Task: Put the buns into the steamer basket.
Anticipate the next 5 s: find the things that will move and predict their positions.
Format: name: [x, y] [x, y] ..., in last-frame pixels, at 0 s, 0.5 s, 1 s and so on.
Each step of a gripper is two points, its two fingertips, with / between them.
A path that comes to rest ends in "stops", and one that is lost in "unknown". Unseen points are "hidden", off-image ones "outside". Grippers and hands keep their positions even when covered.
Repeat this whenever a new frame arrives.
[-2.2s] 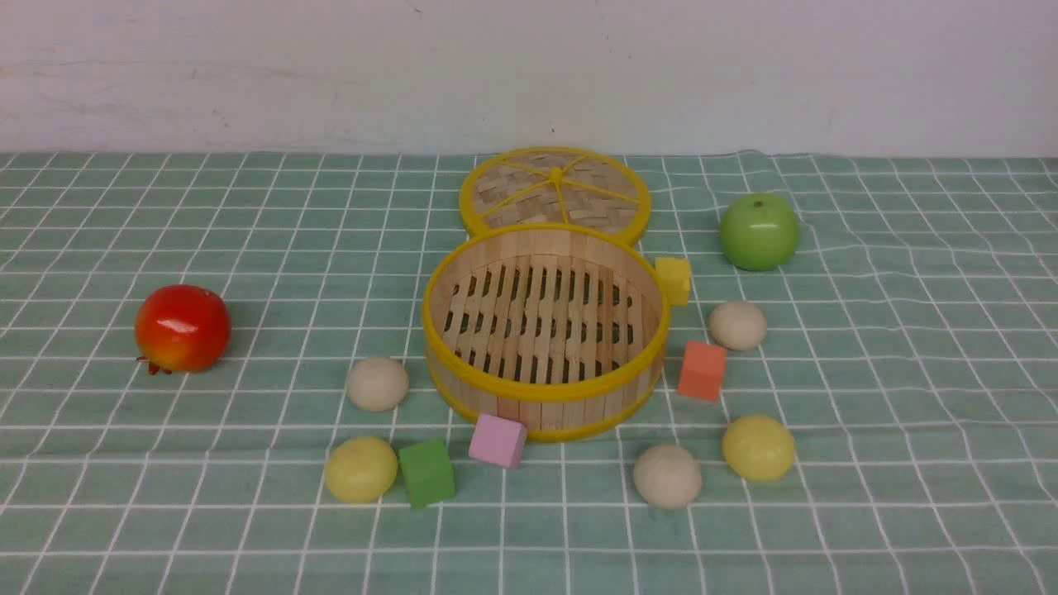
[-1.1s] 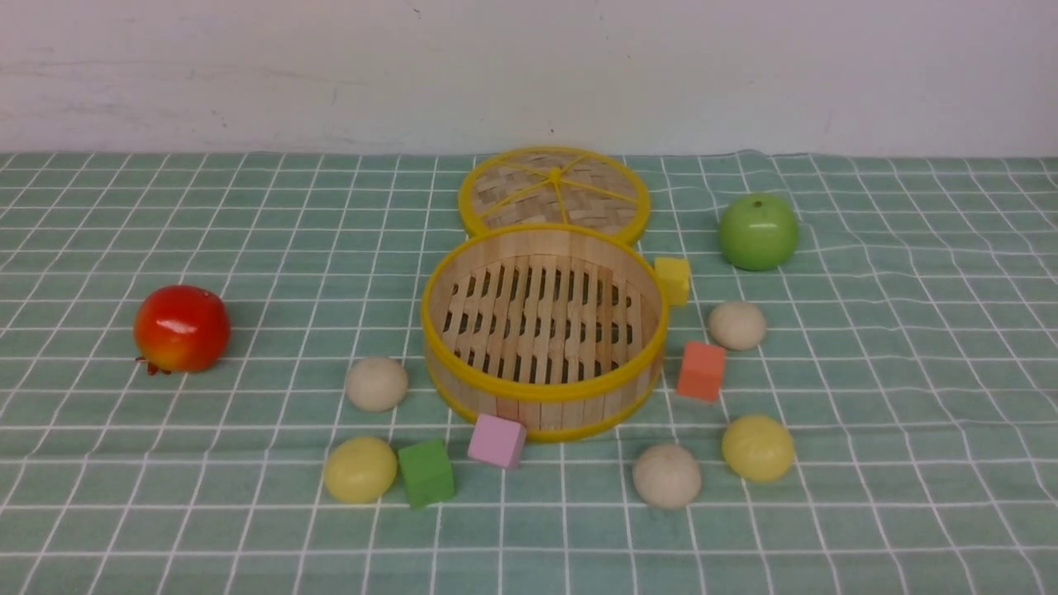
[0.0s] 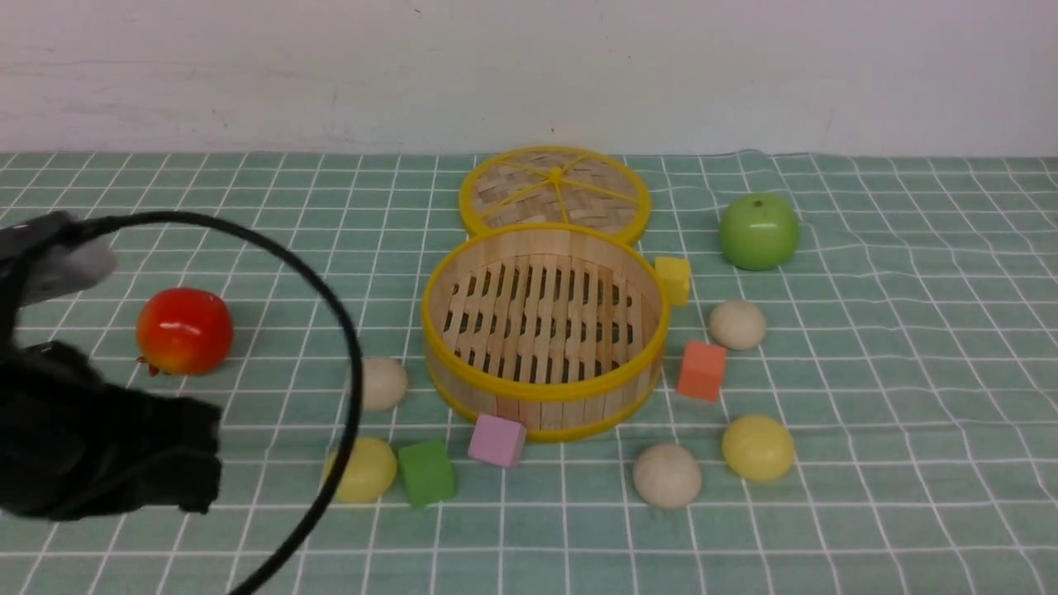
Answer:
yellow bun: [360, 469] [360, 469] [360, 469] [360, 478] [501, 311] [501, 349] stops
white bun: [377, 383] [377, 383] [377, 383] [377, 383] [377, 383] [377, 383] [377, 383] [378, 384] [378, 385] [421, 345] [491, 279]
robot's left gripper: [194, 479]/[194, 479] [343, 456]/[343, 456] [346, 440]/[379, 441] [363, 462]/[365, 462] [488, 286]/[488, 286] [496, 327]/[518, 332] [356, 329]/[382, 334] [355, 333]/[375, 333] [368, 365]/[396, 365] [374, 352]/[374, 352] [489, 256]/[489, 256]

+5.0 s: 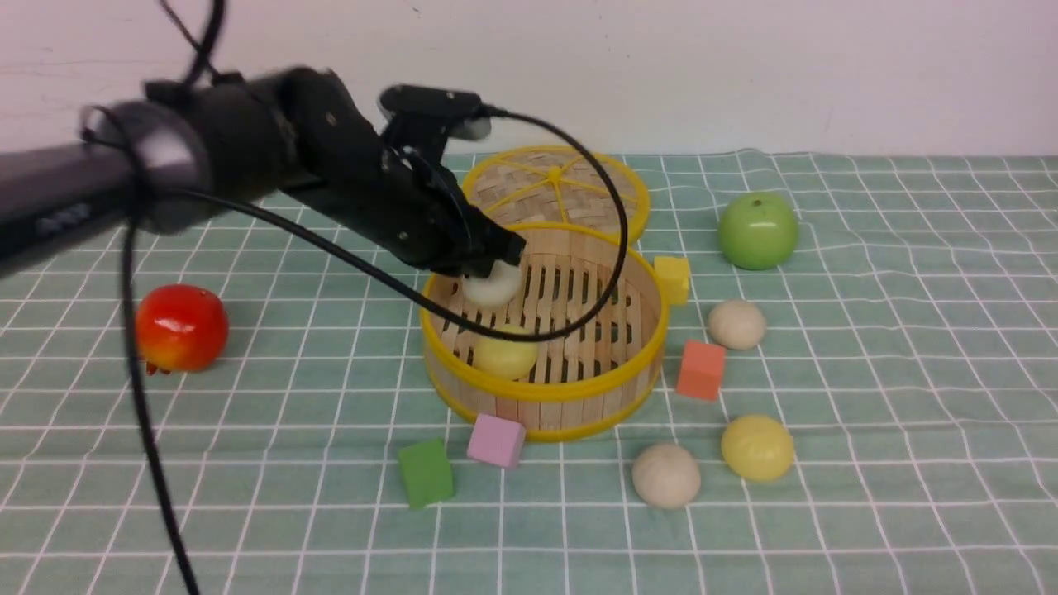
white bun: [491, 279] [483, 309] stops
white bun: [668, 476] [668, 476] [668, 476] [668, 476] [668, 476] [668, 476] [668, 476] [668, 476] [668, 476] [669, 473] [642, 437]
robot's left gripper: [489, 256]/[489, 256] [480, 291]/[490, 294] [450, 183]/[489, 188] [289, 286]/[289, 286] [35, 532]/[35, 532] stops
robot's right gripper: outside outside outside outside outside outside outside [834, 510]/[836, 509] [646, 438]/[672, 426] [652, 452]/[685, 437] [661, 460]/[666, 458]

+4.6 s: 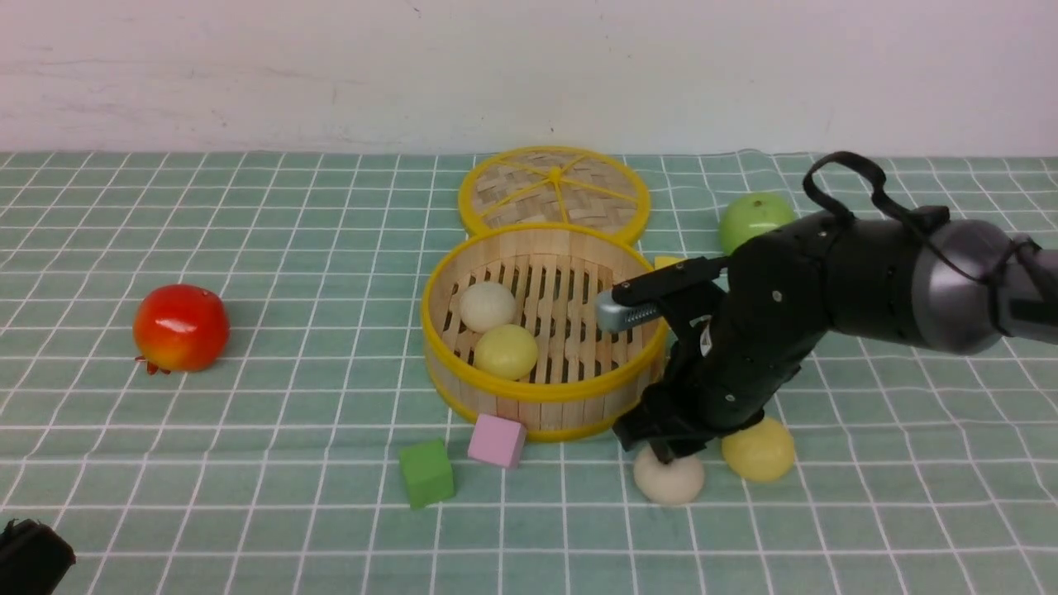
white bun: [670, 473] [635, 428] [601, 382] [580, 355] stops
yellow bun: [759, 448] [759, 448] [759, 448] [759, 448] [759, 448] [759, 448] [759, 448] [759, 450] [729, 397] [640, 313] [600, 298]
robot's right gripper: [652, 452]/[684, 437] [663, 462]/[665, 461] [592, 276]/[595, 275] [562, 343]/[586, 334] [708, 314]/[760, 286] [782, 420]/[821, 413] [744, 429]/[780, 423] [734, 434]/[768, 429] [752, 420]/[754, 419] [623, 260]/[626, 260] [588, 285]/[600, 281]

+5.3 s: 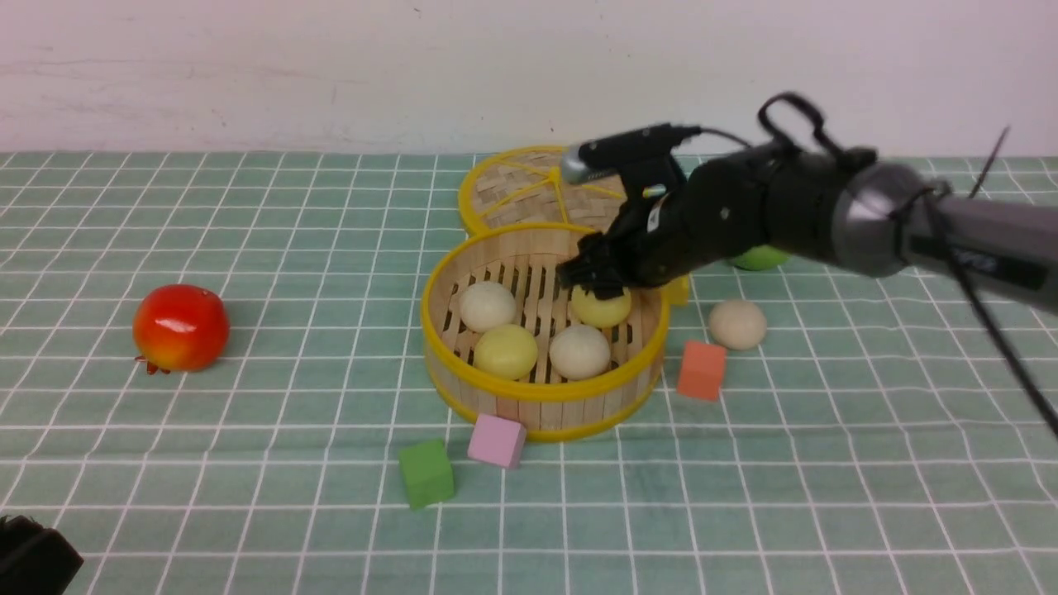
white bun: [737, 324] [737, 324] [737, 324] [739, 324] [659, 274] [566, 258] [545, 281] stops
robot's right gripper: [580, 278]/[622, 266] [746, 265]/[793, 257] [721, 281]/[755, 279] [720, 304]/[749, 302] [701, 220]/[704, 219] [540, 241]/[545, 239] [521, 265]/[559, 250] [594, 166]/[629, 149] [889, 210]/[889, 210] outside outside

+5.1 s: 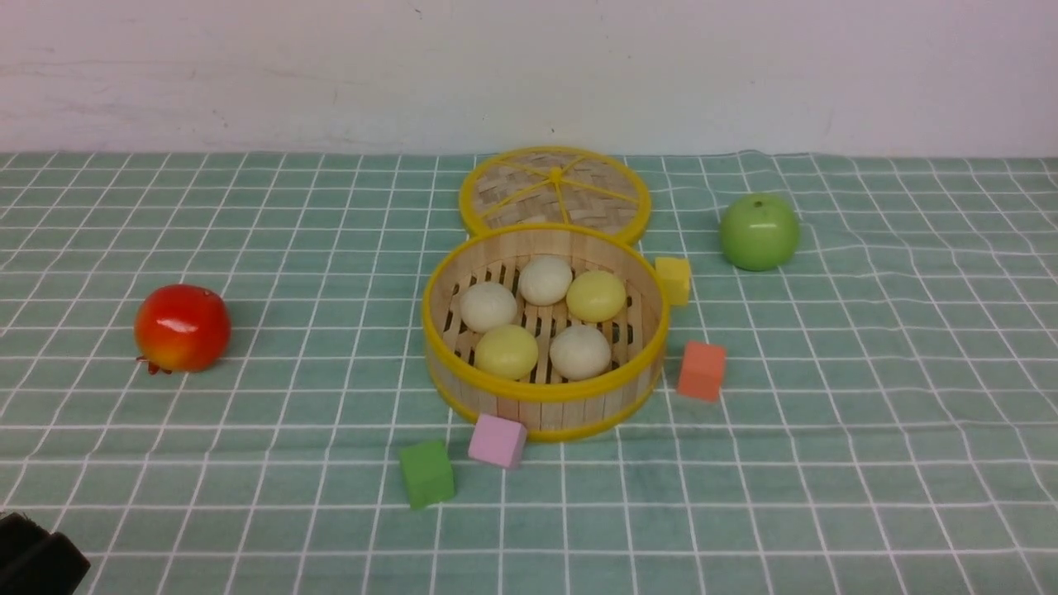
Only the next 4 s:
robot's left gripper: [15, 529]/[51, 544] [16, 529]/[52, 544] [16, 530]/[52, 545] outside/[8, 508] outside outside stops

